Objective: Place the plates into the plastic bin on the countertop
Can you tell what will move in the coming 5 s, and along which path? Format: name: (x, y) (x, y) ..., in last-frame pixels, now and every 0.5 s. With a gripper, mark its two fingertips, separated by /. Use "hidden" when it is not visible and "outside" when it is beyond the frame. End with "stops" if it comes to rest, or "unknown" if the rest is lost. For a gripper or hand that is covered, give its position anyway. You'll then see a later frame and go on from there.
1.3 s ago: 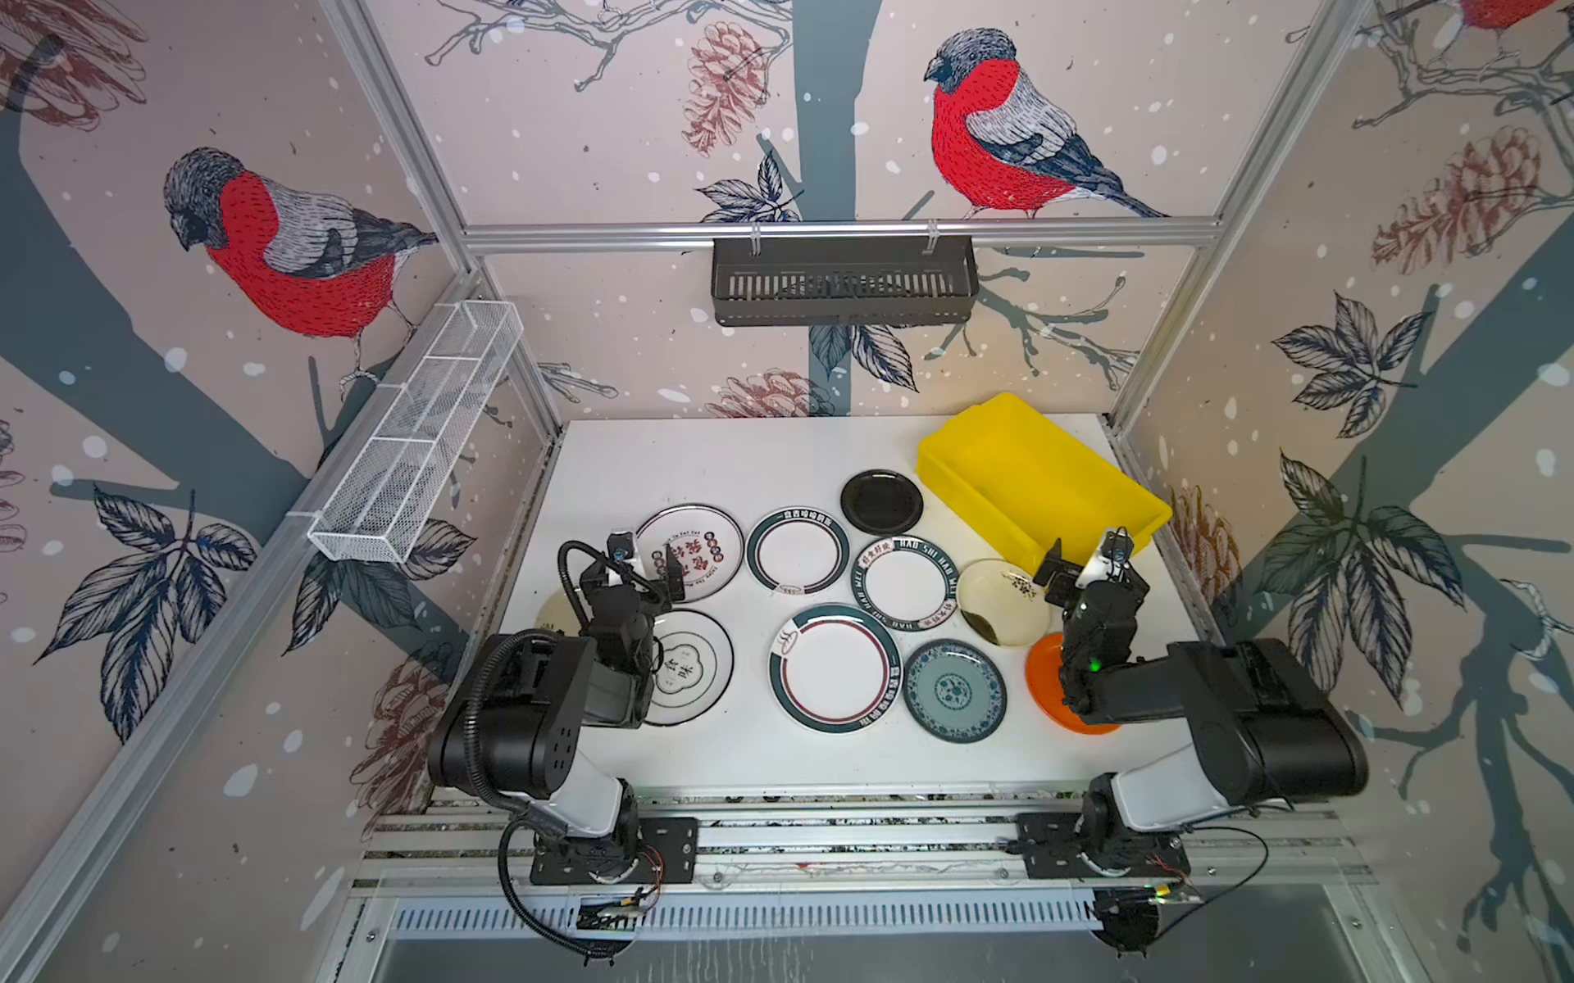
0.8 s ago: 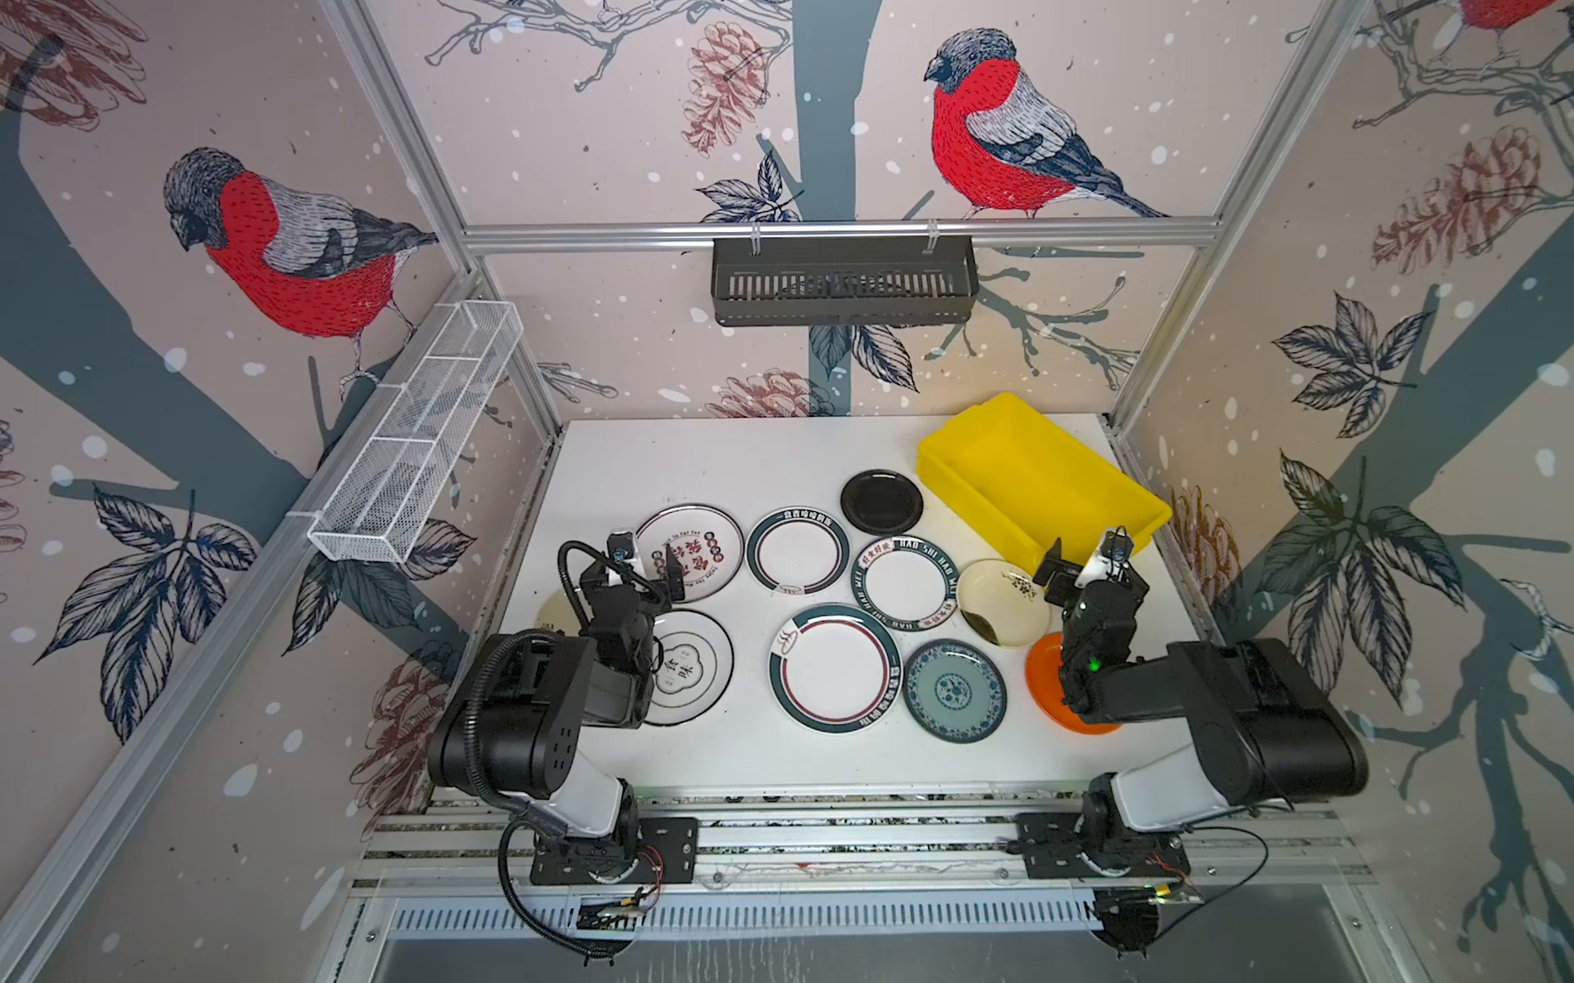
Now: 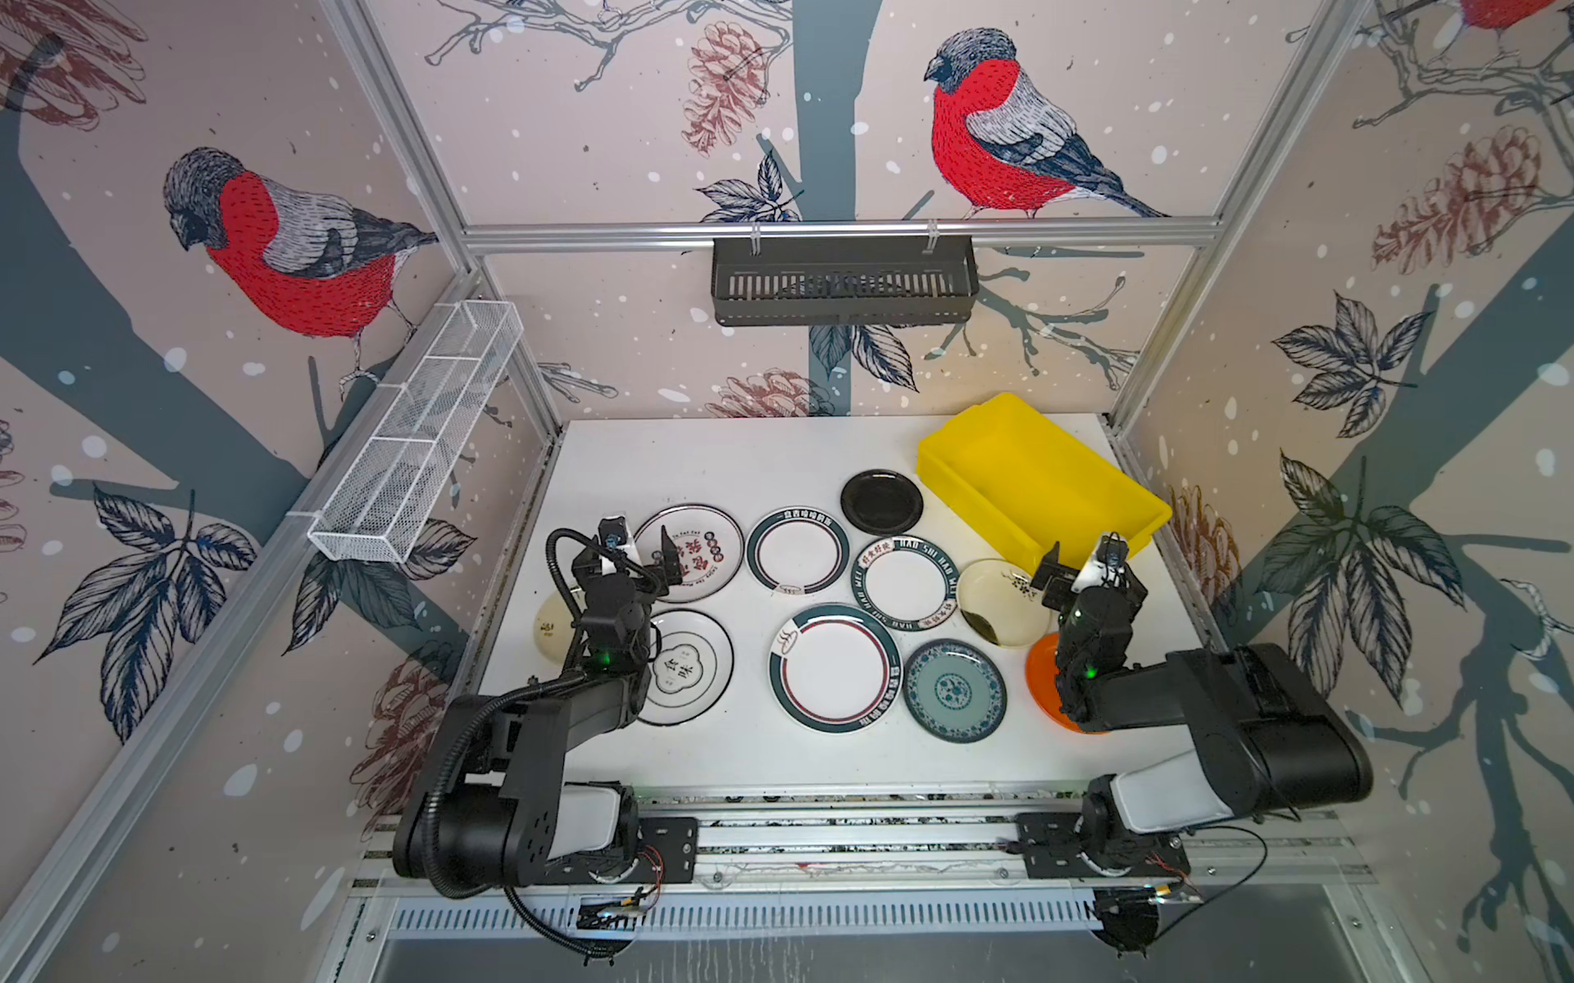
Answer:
robot's left gripper: (598, 537)/(662, 529) (607, 529)/(673, 516) (667, 538)/(732, 530) (729, 549)/(793, 551) (728, 552)/(791, 554) (723, 560)/(787, 561) (719, 562)/(782, 563) (717, 566)/(780, 568) (713, 569)/(776, 570) stops
robot's right gripper: (1054, 544)/(1115, 563) (1025, 525)/(1090, 537) (984, 527)/(1043, 530) (922, 625)/(957, 617) (888, 671)/(918, 660) (881, 662)/(904, 656) (878, 659)/(902, 655) (873, 656)/(895, 651) (872, 655)/(894, 650) (868, 656)/(887, 653) (869, 656)/(878, 654)

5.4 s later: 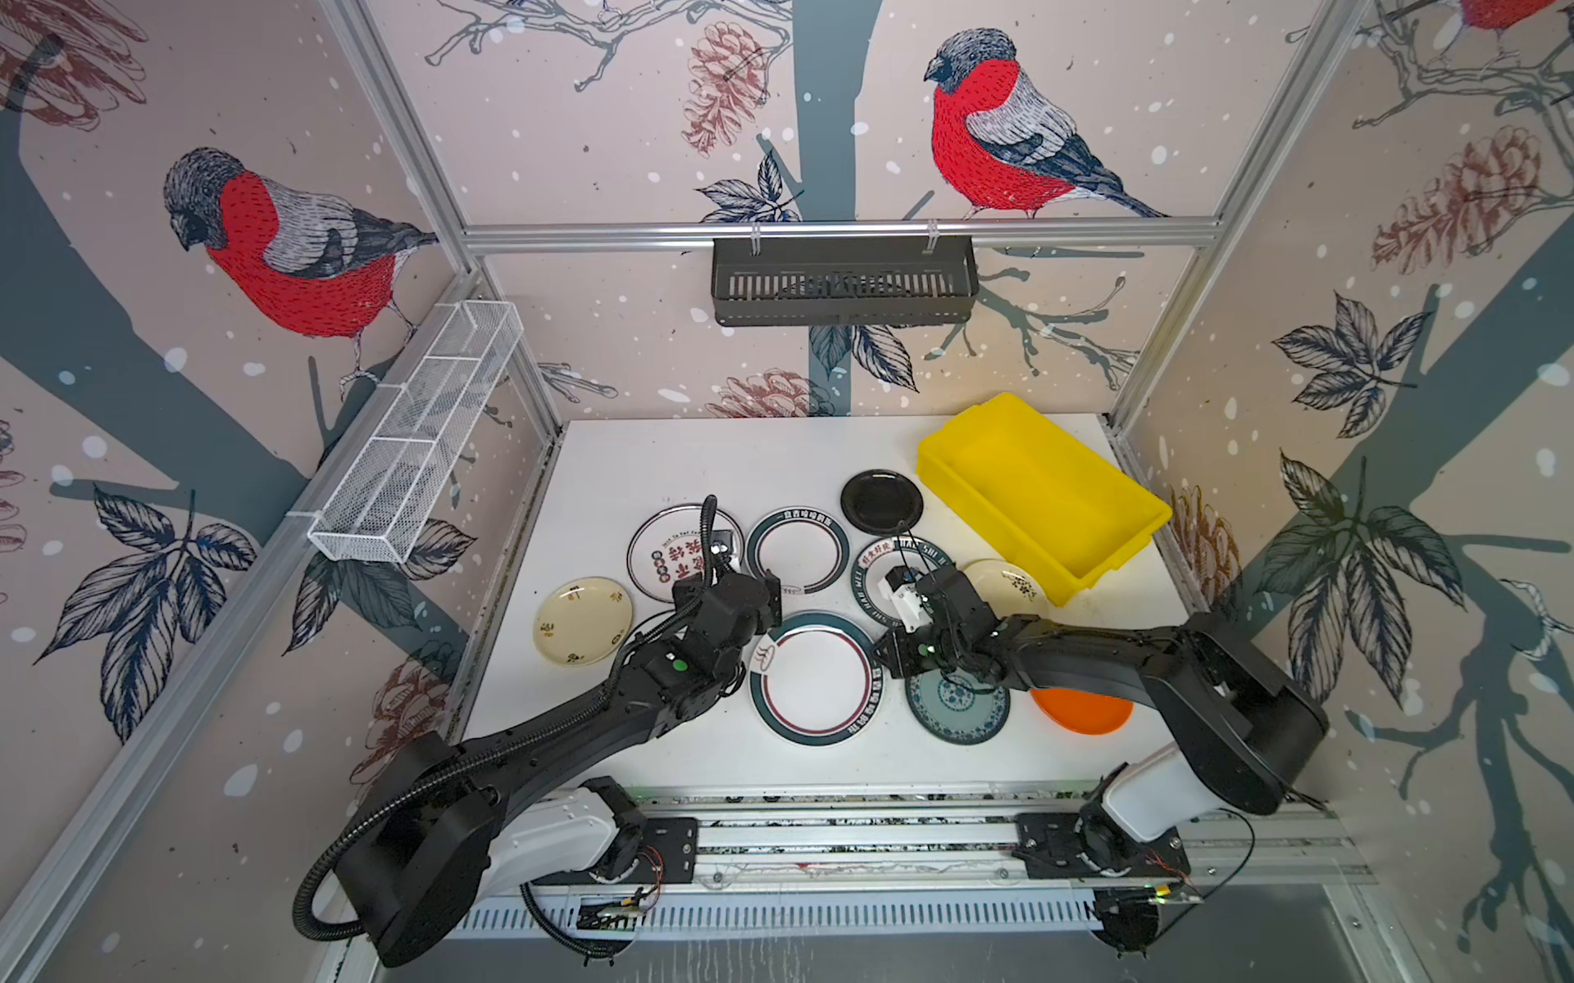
large green and red rimmed plate: (817, 678) (823, 675) (829, 671) (840, 655) (849, 636) (905, 546) (973, 472) (1000, 445) (1017, 453) (1010, 462) (1001, 467)
robot's left gripper: (703, 575)/(767, 574) (702, 576)/(766, 574) (702, 578)/(766, 577) (702, 578)/(766, 577) (701, 581)/(765, 580) (697, 577)/(761, 575) (734, 562)/(796, 575) (783, 557)/(837, 592) (774, 553)/(830, 584) (765, 550)/(823, 579) (756, 553)/(815, 579)
robot's right gripper: (869, 653)/(871, 653) (867, 649)/(869, 648) (881, 640)/(882, 639) (894, 629)/(895, 629) (903, 613)/(904, 613) (956, 545)/(957, 546) (1040, 483)/(1041, 484) (1063, 455)/(1064, 456) (1069, 459)/(1070, 460) (1055, 470)/(1056, 471) (1038, 472)/(1051, 485)

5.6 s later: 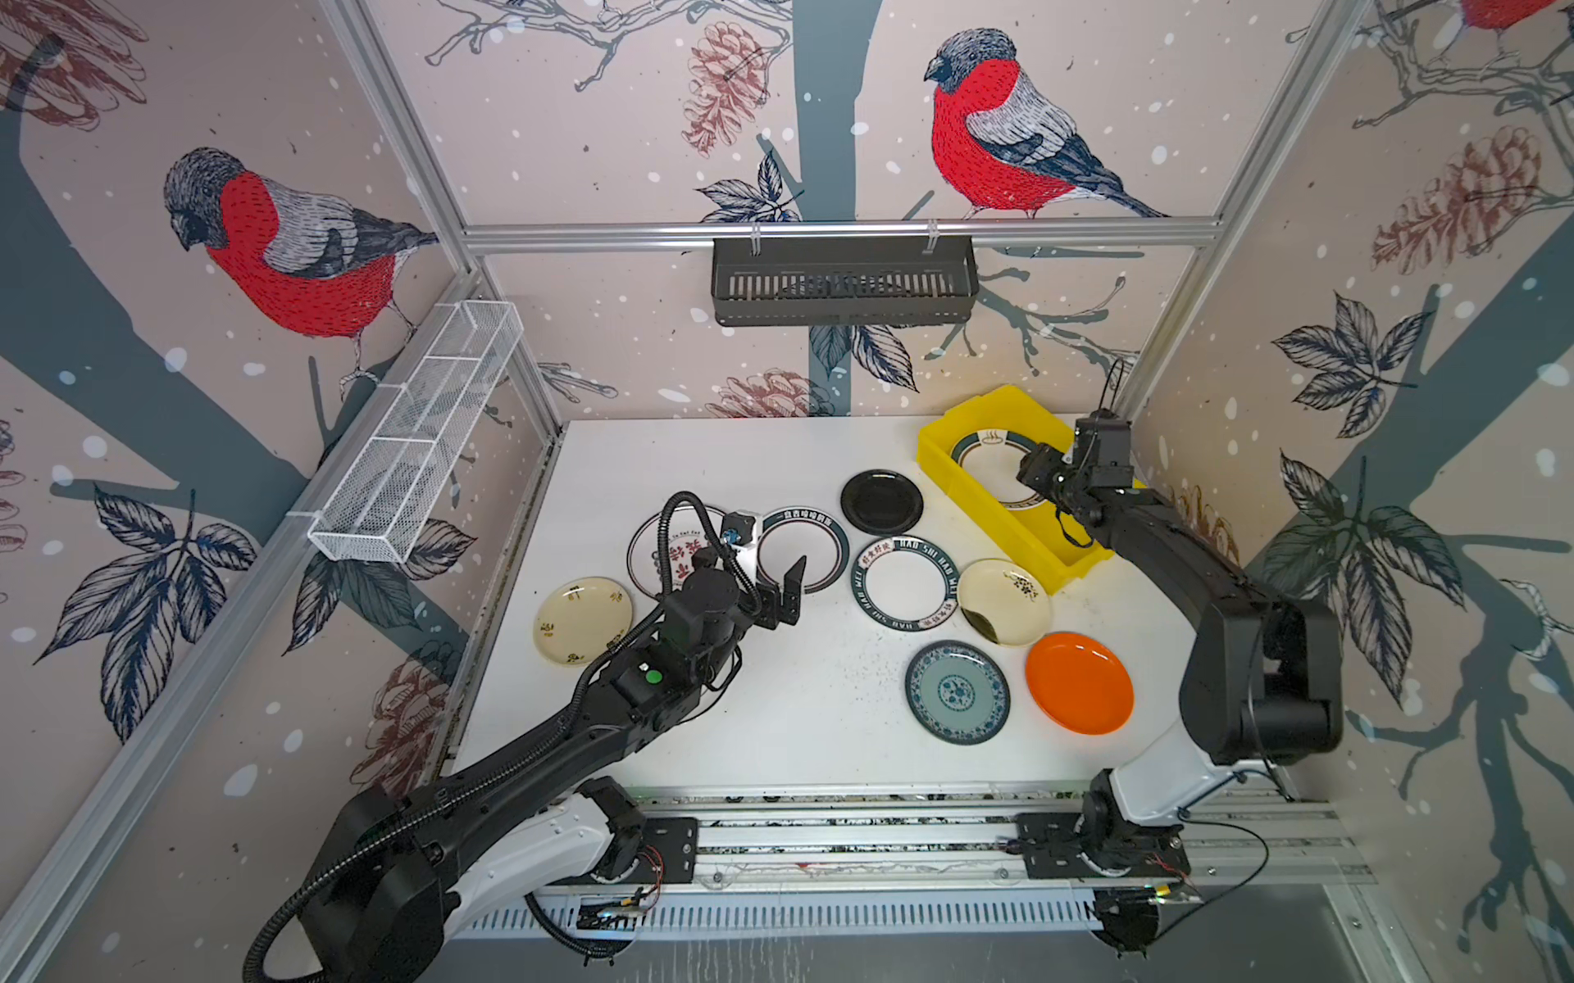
robot's left gripper: (740, 541)/(803, 559) (712, 562)/(777, 565) (695, 565)/(760, 561) (694, 568)/(759, 563) (696, 570)/(762, 567) stops
robot's right gripper: (1022, 457)/(1049, 475) (929, 554)/(955, 559) (837, 548)/(856, 553) (831, 539)/(851, 542) (833, 537)/(848, 539) (831, 536)/(842, 538) (835, 537)/(842, 539) (841, 539)/(845, 540) (841, 531)/(842, 531) (841, 527)/(842, 527) (849, 516)/(850, 516)

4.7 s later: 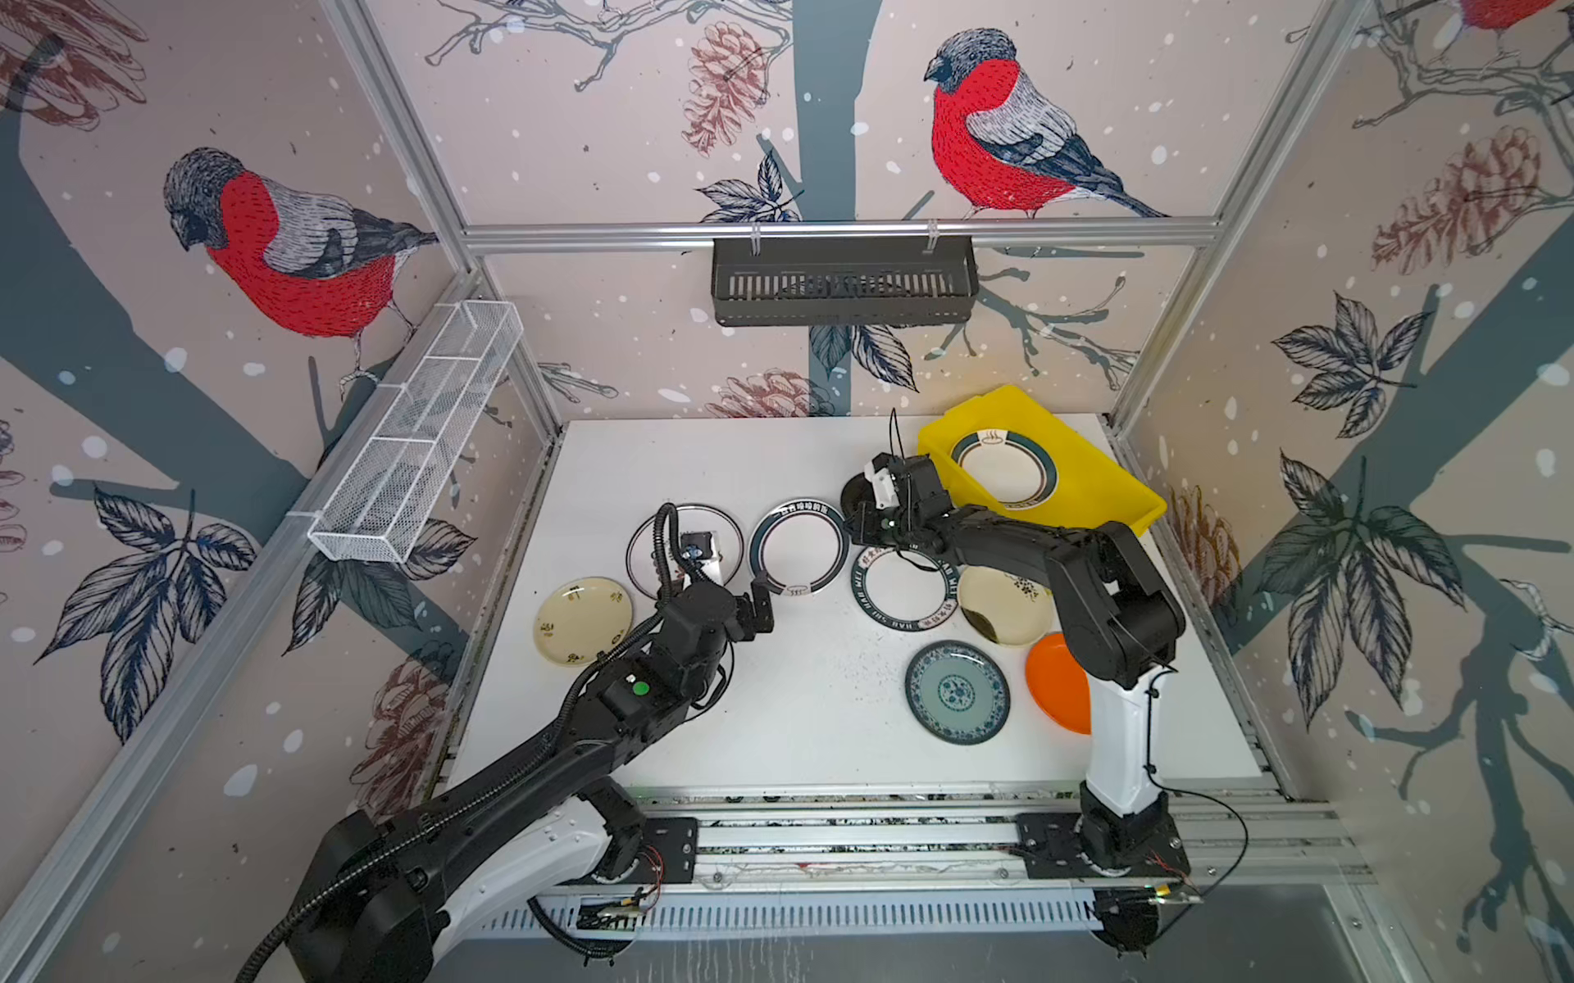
medium green and red rimmed plate: (799, 546) (813, 537) (833, 524) (892, 491) (971, 463) (1019, 456) (1011, 464) stops
robot's left gripper: (699, 575)/(763, 574) (698, 579)/(762, 577) (697, 583)/(761, 582) (698, 582)/(762, 581) (701, 578)/(765, 577) (702, 575)/(766, 573) (704, 571)/(768, 569) (703, 570)/(767, 569) (713, 572)/(776, 571) (728, 575)/(790, 576) (762, 569)/(821, 574)
robot's right gripper: (843, 524)/(844, 524) (855, 513)/(856, 513) (871, 494)/(871, 495) (934, 466)/(934, 466) (1033, 453)/(1033, 453) (1081, 454)/(1081, 454) (1080, 446)/(1080, 446) (1071, 441)/(1071, 441) (1018, 427)/(1048, 442) (990, 505)/(1026, 516) (990, 596)/(1027, 609)

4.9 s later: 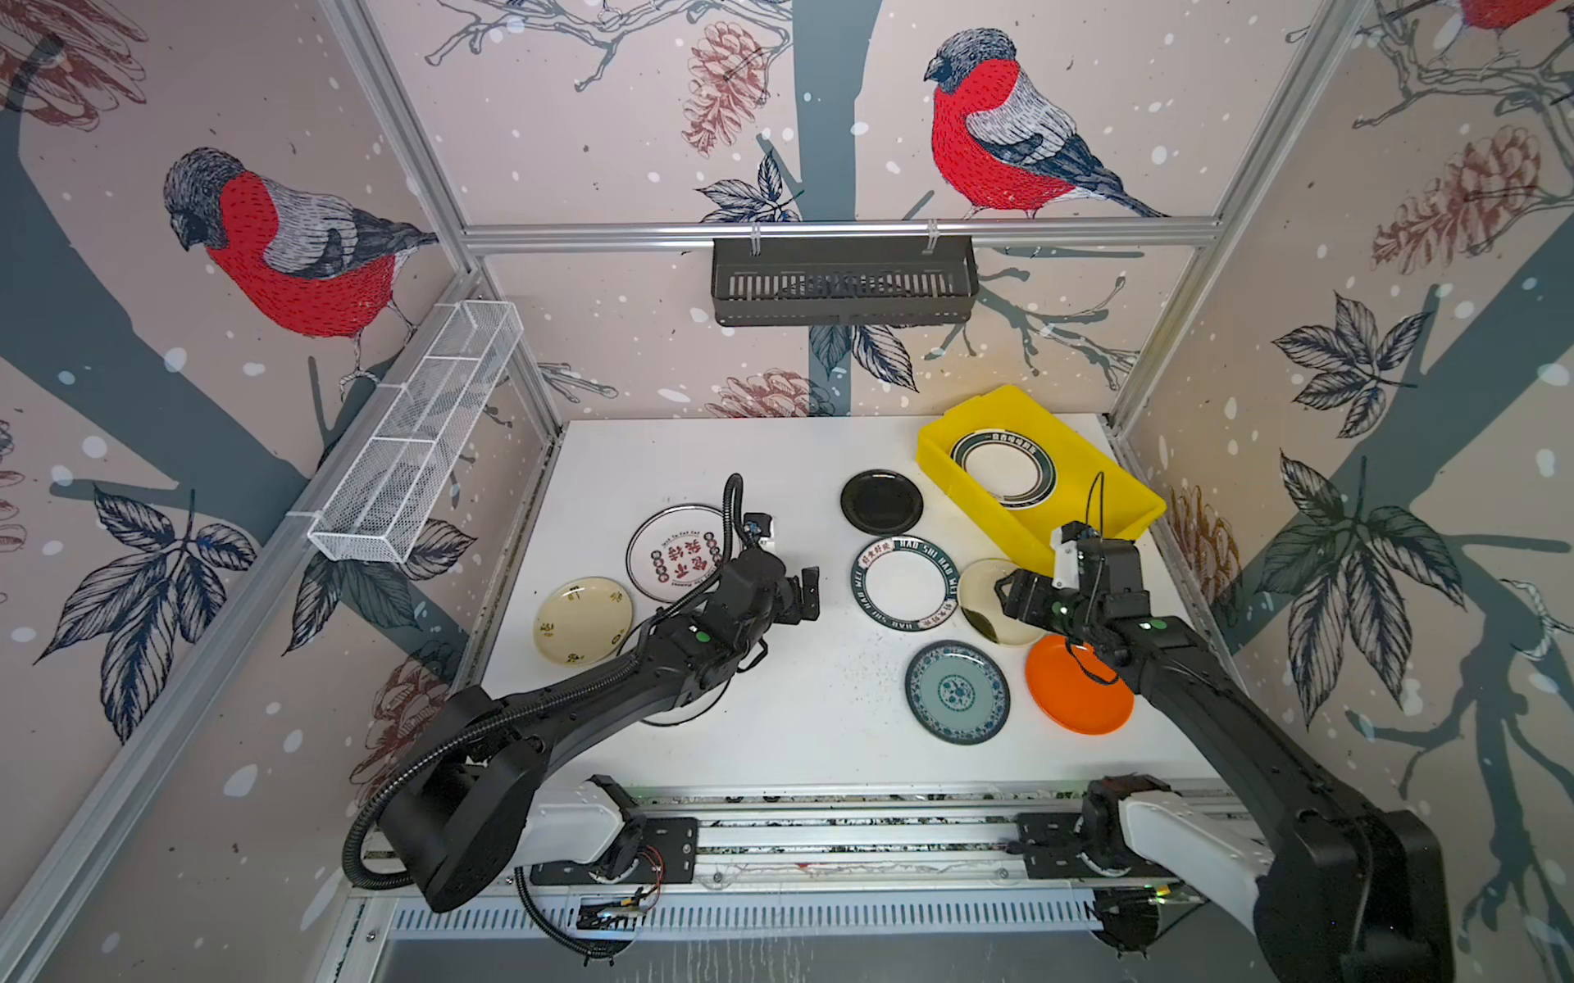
cream plate with dark patch: (1003, 602) (1003, 602) (1003, 602) (1003, 602) (1003, 602) (999, 601) (986, 600) (980, 601) (971, 602) stops
robot's left gripper: (756, 568)/(816, 571) (777, 582)/(833, 589) (785, 581)/(841, 589) (785, 579)/(840, 587) (785, 575)/(841, 584) stops
robot's right gripper: (995, 584)/(1033, 597) (976, 622)/(1005, 638) (1047, 606)/(1073, 624) (1053, 593)/(1072, 607) (1046, 604)/(1060, 614) (1035, 599)/(1048, 608) (1019, 597)/(1029, 602) (1009, 608)/(1022, 616) (1002, 615)/(1009, 620) stops

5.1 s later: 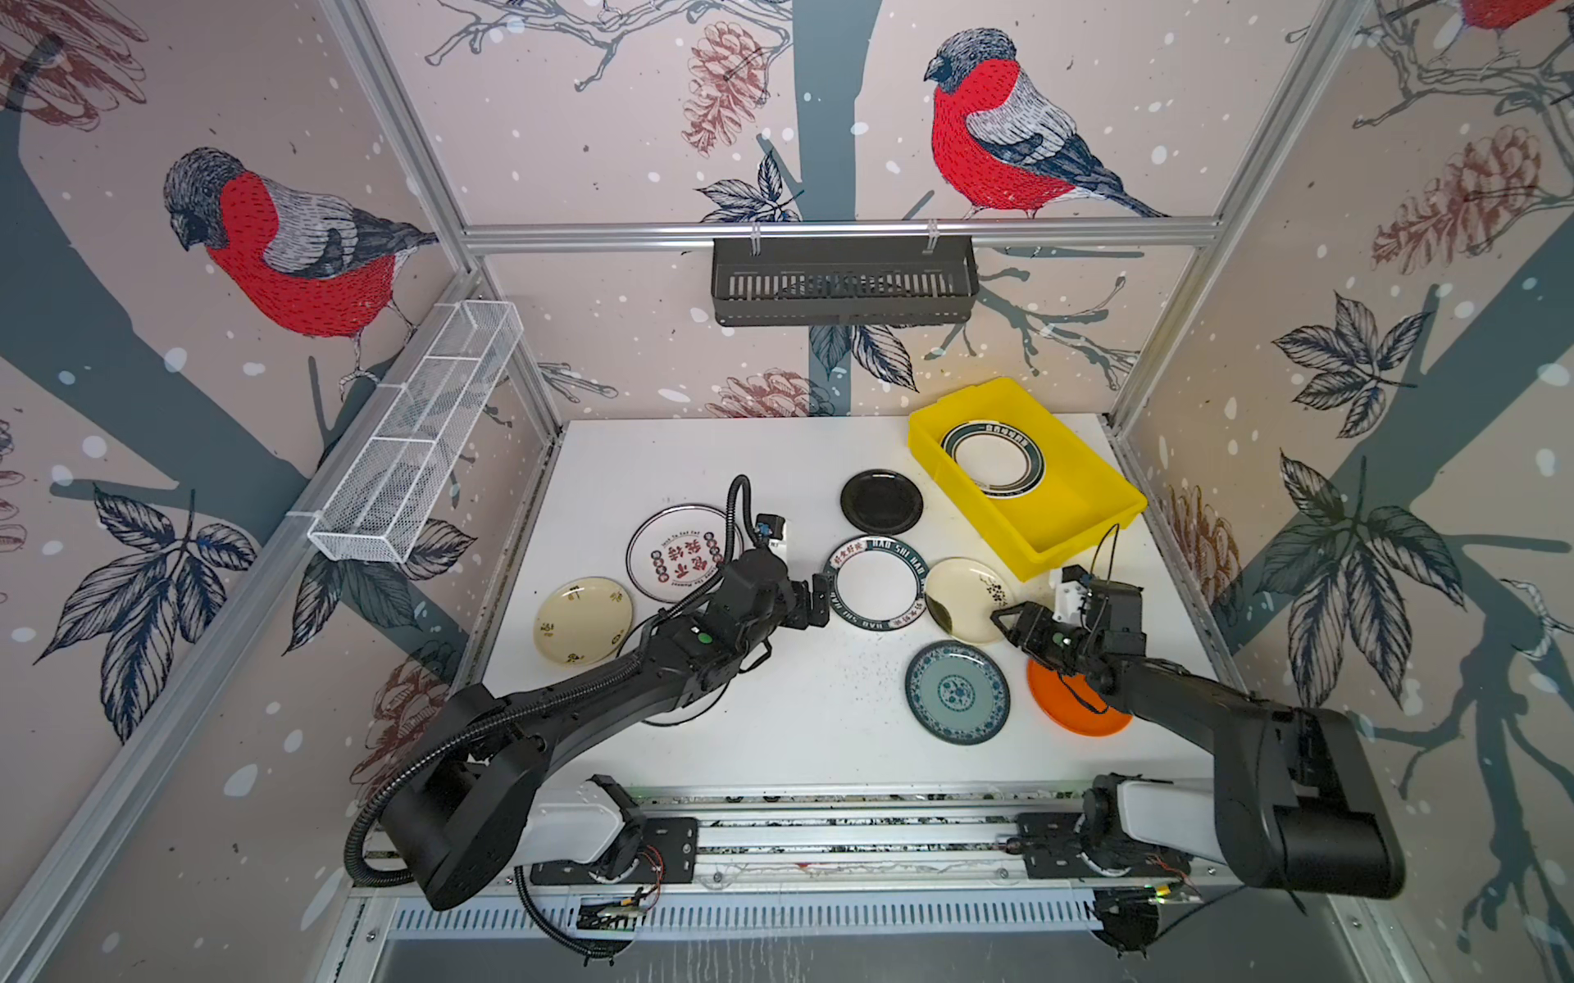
cream plate with dark patch: (969, 600) (972, 596) (973, 592) (968, 590) (959, 592) (955, 593) (956, 584) (965, 549) (1002, 490) (1006, 469) (1000, 459)
robot's right gripper: (992, 614)/(1008, 626) (993, 611)/(1007, 622) (1000, 612)/(1008, 619) (1000, 607)/(1003, 610) (999, 602)/(1000, 603) (993, 605)/(994, 606) (997, 597)/(997, 597) (1006, 569)/(1007, 569) (1041, 507)/(1041, 508) (1064, 469)/(1064, 470) (1042, 446)/(1043, 447)

